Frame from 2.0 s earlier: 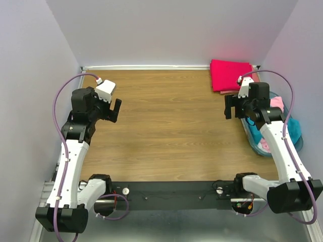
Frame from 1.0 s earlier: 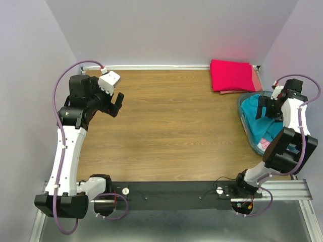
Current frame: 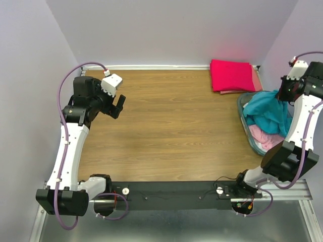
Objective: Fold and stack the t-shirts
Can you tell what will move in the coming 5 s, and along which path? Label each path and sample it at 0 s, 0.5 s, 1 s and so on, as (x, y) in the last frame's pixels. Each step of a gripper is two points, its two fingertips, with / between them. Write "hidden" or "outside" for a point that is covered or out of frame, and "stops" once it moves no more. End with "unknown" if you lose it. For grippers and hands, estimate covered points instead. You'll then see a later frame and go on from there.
teal t-shirt: (269, 112) (238, 95) (173, 120) (171, 122) (171, 122) (160, 116) (147, 116) (138, 117) (138, 117) (140, 117) (149, 112)
robot's left gripper: (107, 97)/(122, 107) (105, 86)/(121, 97) (108, 86)/(123, 96) (146, 120)/(152, 133) (154, 133)/(156, 142) (139, 120)/(139, 120) (120, 100)/(120, 100) (99, 110)/(103, 114) (121, 117)/(126, 128) (125, 125)/(130, 134) (114, 118)/(114, 118)
robot's right gripper: (277, 97)/(277, 97) (229, 65)/(229, 65) (184, 100)/(194, 90) (198, 117)/(209, 110) (204, 116)/(214, 111) (212, 111)/(212, 111) (220, 93)/(221, 93) (196, 112)/(203, 108) (183, 116)/(190, 112) (182, 118)/(185, 117) (190, 115)/(190, 115)

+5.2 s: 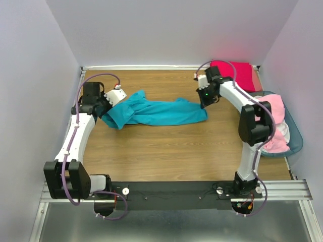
teal t-shirt: (151, 111) (153, 116) (153, 118) (153, 118) (153, 118) (155, 118) (159, 111) (164, 97) (166, 73) (164, 76) (160, 63)
robot's left gripper: (102, 108)/(102, 108) (98, 121)/(100, 124) (103, 118)/(107, 124) (114, 139)/(116, 145) (114, 138)/(117, 145) (113, 141)/(116, 149) (113, 142)/(113, 142) (96, 80)/(96, 80) (75, 64)/(75, 64) (76, 45)/(76, 45) (79, 9)/(79, 9)
robot's right gripper: (201, 108)/(201, 108) (209, 124)/(209, 124) (202, 103)/(207, 100) (186, 97)/(191, 95) (180, 100)/(185, 97) (183, 100)/(183, 100) (187, 101)/(187, 101) (209, 59)/(209, 59) (246, 28)/(246, 28) (238, 24)/(238, 24) (227, 4)/(227, 4)

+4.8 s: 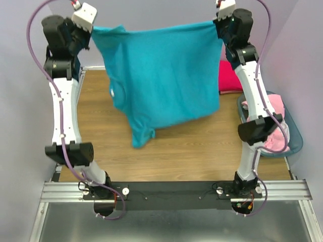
teal t-shirt: (163, 76) (155, 41) (152, 85) (155, 96) (161, 105) (161, 105) (161, 112) (162, 117) (163, 117) (163, 124) (161, 125)
robot's left gripper: (84, 27)/(84, 27) (85, 32)/(85, 32) (107, 105)/(107, 105) (110, 130)/(111, 133) (116, 127)/(117, 134) (113, 118)/(115, 121) (111, 130)/(112, 132) (109, 129)/(110, 132) (113, 132)/(115, 134) (110, 142)/(112, 145) (114, 70)/(122, 76)
robot's right gripper: (223, 20)/(223, 20) (220, 20)/(220, 20) (206, 89)/(206, 89) (213, 114)/(214, 112) (210, 118)/(216, 110) (206, 120)/(211, 116) (209, 126)/(214, 122) (212, 128)/(218, 123) (209, 129)/(214, 125) (210, 136)/(214, 131) (205, 90)/(211, 86)

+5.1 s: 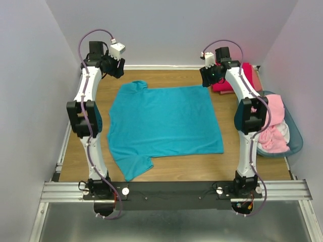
robot's left gripper: (115, 69)/(123, 73) (123, 82)/(130, 83) (131, 85)/(131, 85) (148, 101)/(150, 107) (141, 95)/(143, 100) (151, 112)/(153, 118) (158, 115)/(159, 120) (160, 115)/(160, 116) (157, 110)/(158, 112) (158, 111)/(159, 114) (159, 112)/(160, 116)
robot's right gripper: (203, 86)/(209, 83) (199, 89)/(204, 87) (200, 90)/(206, 88) (201, 100)/(206, 98) (191, 100)/(194, 99) (179, 104)/(182, 103) (188, 108)/(191, 107) (189, 112)/(192, 111) stops

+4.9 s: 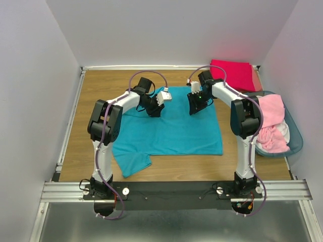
robot's left gripper: (159, 112)/(160, 116) (159, 114)/(159, 114) (155, 102)/(155, 102) (146, 85)/(146, 85) (143, 84)/(143, 84) (137, 78)/(137, 78) (129, 76)/(129, 76) (130, 70)/(130, 70) (132, 77)/(132, 77) (129, 78)/(129, 78) (126, 87)/(126, 87)
robot's right gripper: (190, 114)/(193, 113) (190, 114)/(193, 113) (199, 93)/(203, 91) (202, 86)/(208, 84) (203, 86)/(209, 84) (205, 87)/(206, 86) (205, 86)/(205, 86) (205, 87)/(205, 87) (205, 86)/(205, 86) (207, 87)/(207, 87) (208, 91)/(208, 91)

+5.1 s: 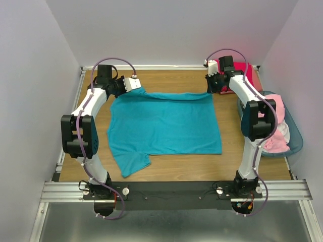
robot's left gripper: (126, 89)/(126, 89) (126, 100)/(126, 100) (125, 105)/(125, 105) (124, 106)/(124, 106) (124, 113)/(124, 118) (131, 99)/(133, 104) (139, 109)/(139, 112) (143, 121)/(143, 124) (125, 93)/(127, 97) (120, 98)/(123, 101) (126, 104)/(128, 107)
robot's right gripper: (208, 92)/(208, 92) (209, 98)/(209, 98) (209, 103)/(209, 103) (209, 105)/(209, 105) (208, 109)/(212, 106) (207, 101)/(211, 99) (206, 104)/(210, 102) (207, 104)/(211, 102) (207, 105)/(210, 104) (207, 110)/(210, 109) (210, 111)/(210, 111)

